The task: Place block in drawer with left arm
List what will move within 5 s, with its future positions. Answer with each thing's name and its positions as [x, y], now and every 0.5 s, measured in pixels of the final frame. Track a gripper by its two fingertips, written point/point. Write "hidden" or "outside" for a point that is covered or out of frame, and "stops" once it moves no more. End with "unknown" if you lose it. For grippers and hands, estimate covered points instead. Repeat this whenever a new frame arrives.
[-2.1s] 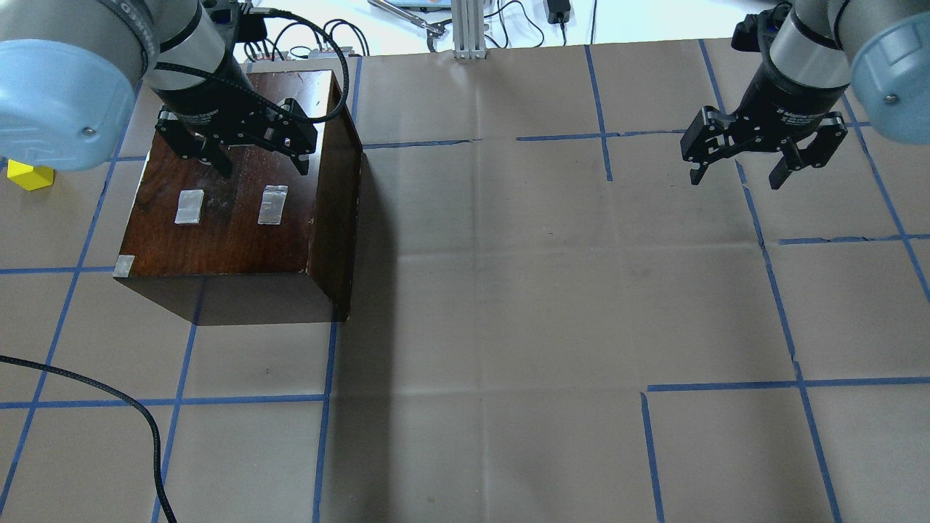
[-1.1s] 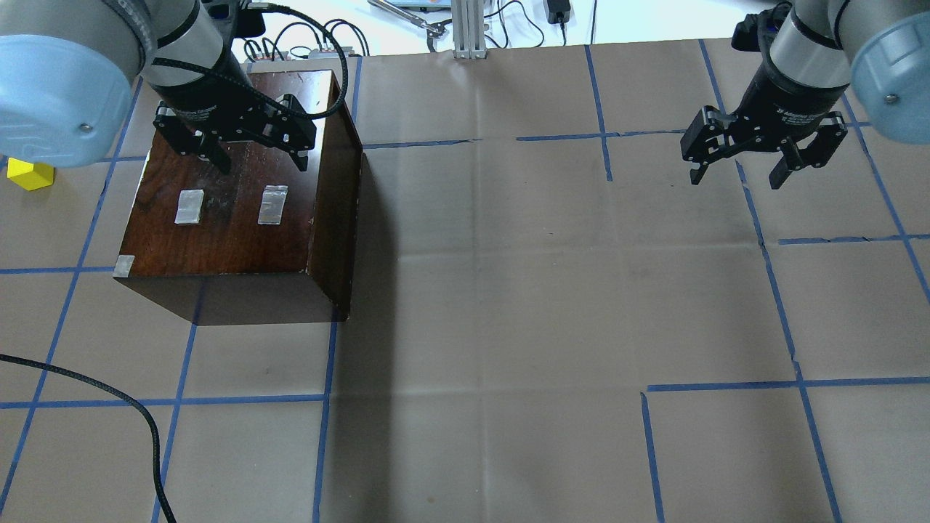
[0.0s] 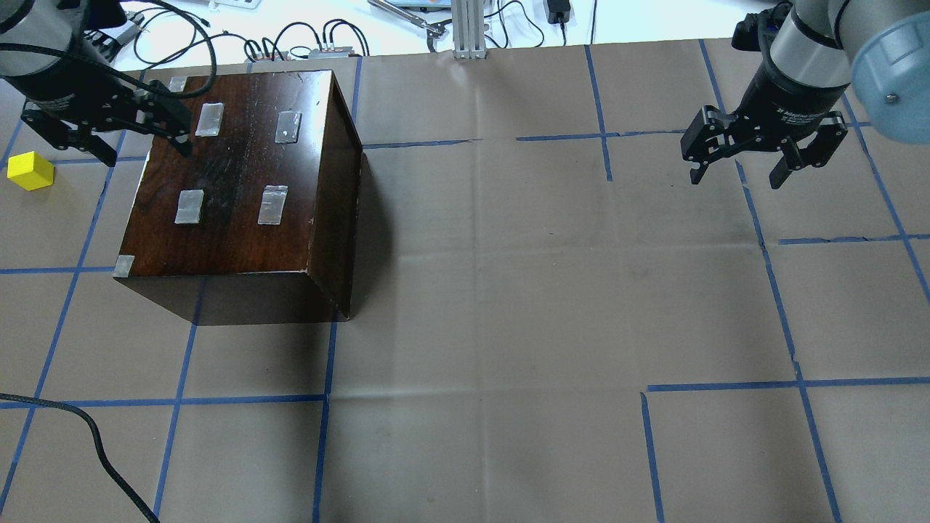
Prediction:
robot's left gripper: [120, 161]/[189, 152] [33, 172]/[100, 164] [14, 179]/[75, 170] [36, 176]/[90, 164] [58, 185]/[106, 172] [83, 193]/[126, 179] [97, 199]/[138, 186] [101, 198]/[142, 186] stops

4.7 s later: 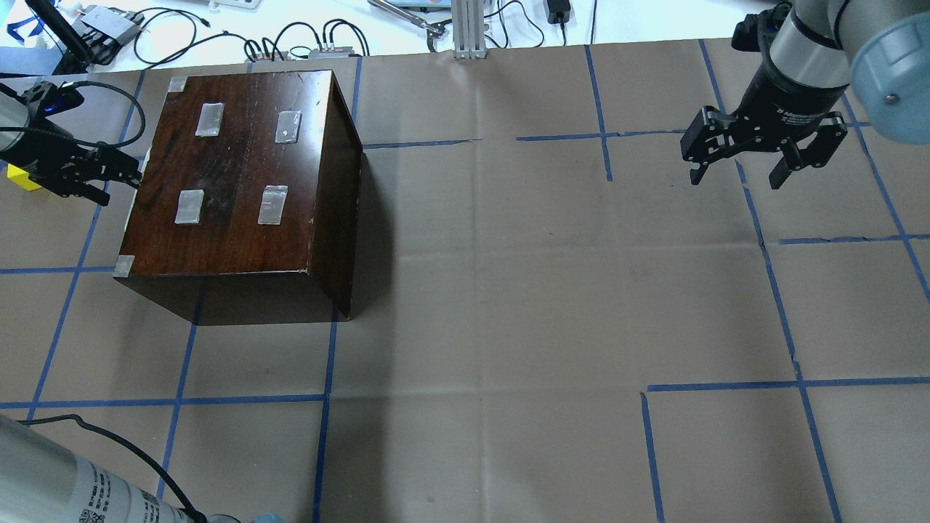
light wooden drawer: hidden [180, 195] [167, 196] [155, 197] [142, 198] [127, 200] [116, 201] [106, 203] stops
robot's left gripper: [110, 200]/[149, 189] [104, 198]/[143, 189] [82, 203]/[122, 195] [71, 204]/[111, 196] [56, 206]/[98, 199] [38, 214]/[82, 208] [27, 216]/[72, 209] [11, 215]/[59, 211] outside/[49, 211] outside/[35, 200] outside/[9, 178]

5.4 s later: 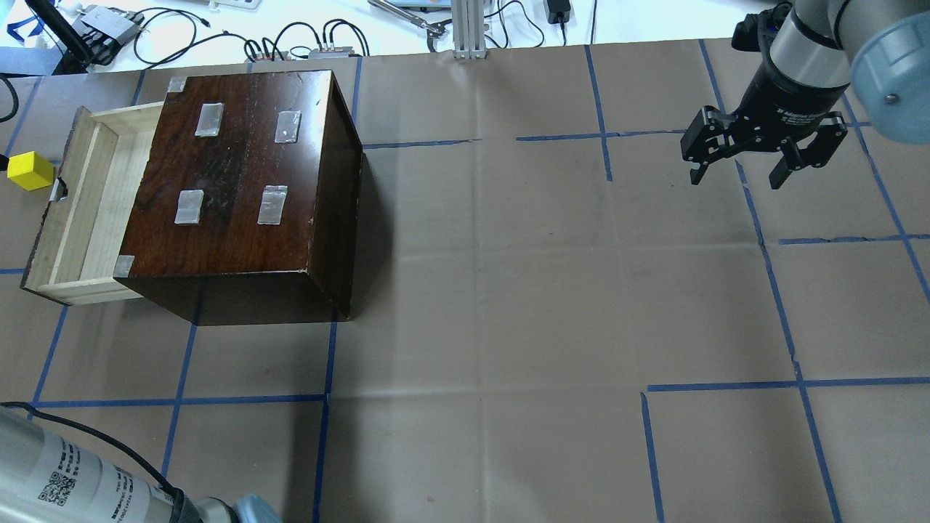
robot's left gripper: outside/[2, 165] outside outside outside outside/[13, 146] outside/[35, 157] [4, 176]/[42, 168] [10, 177]/[41, 170] [9, 173]/[33, 168] outside outside

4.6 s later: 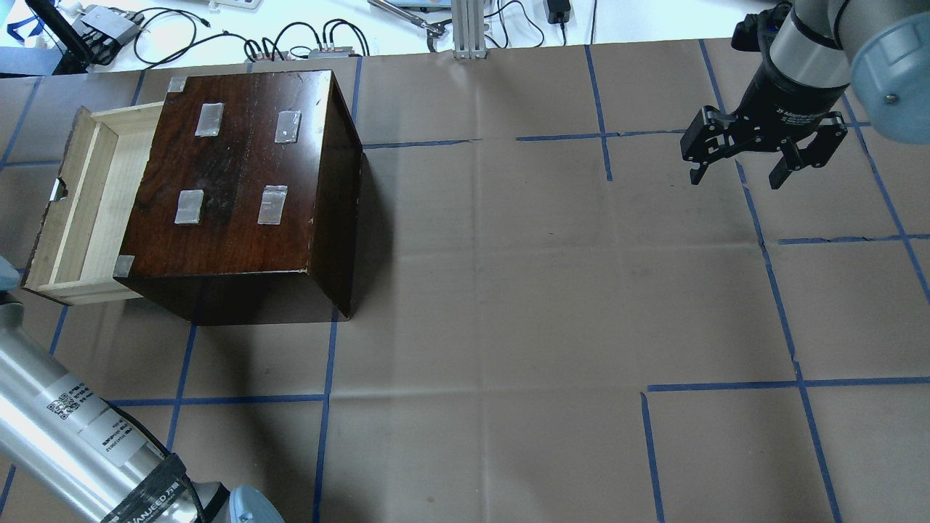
yellow block: hidden hidden hidden hidden [1, 187] [30, 187] [62, 189] [88, 195] [102, 201] [111, 209] [116, 216]
robot's left gripper: outside outside outside outside outside [11, 193]/[46, 187] [50, 194]/[84, 189] [77, 201]/[109, 196] [93, 207]/[125, 203] [83, 200]/[126, 195] [52, 181]/[111, 175]

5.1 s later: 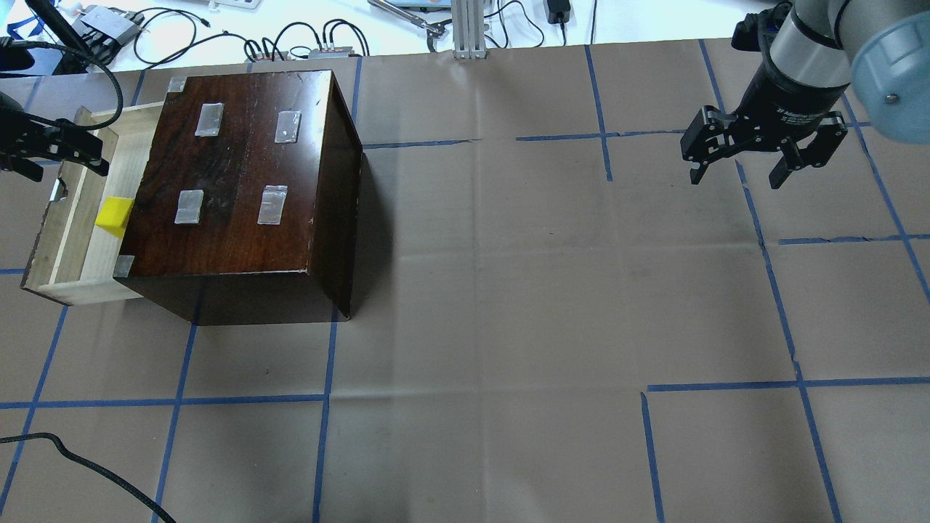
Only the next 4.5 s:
robot's left gripper: [43, 175]/[104, 170] [32, 170]/[98, 161] [74, 170]/[143, 156] [147, 176]/[218, 158] [204, 187]/[275, 170] [225, 199]/[297, 186] [231, 205]/[303, 198] stops

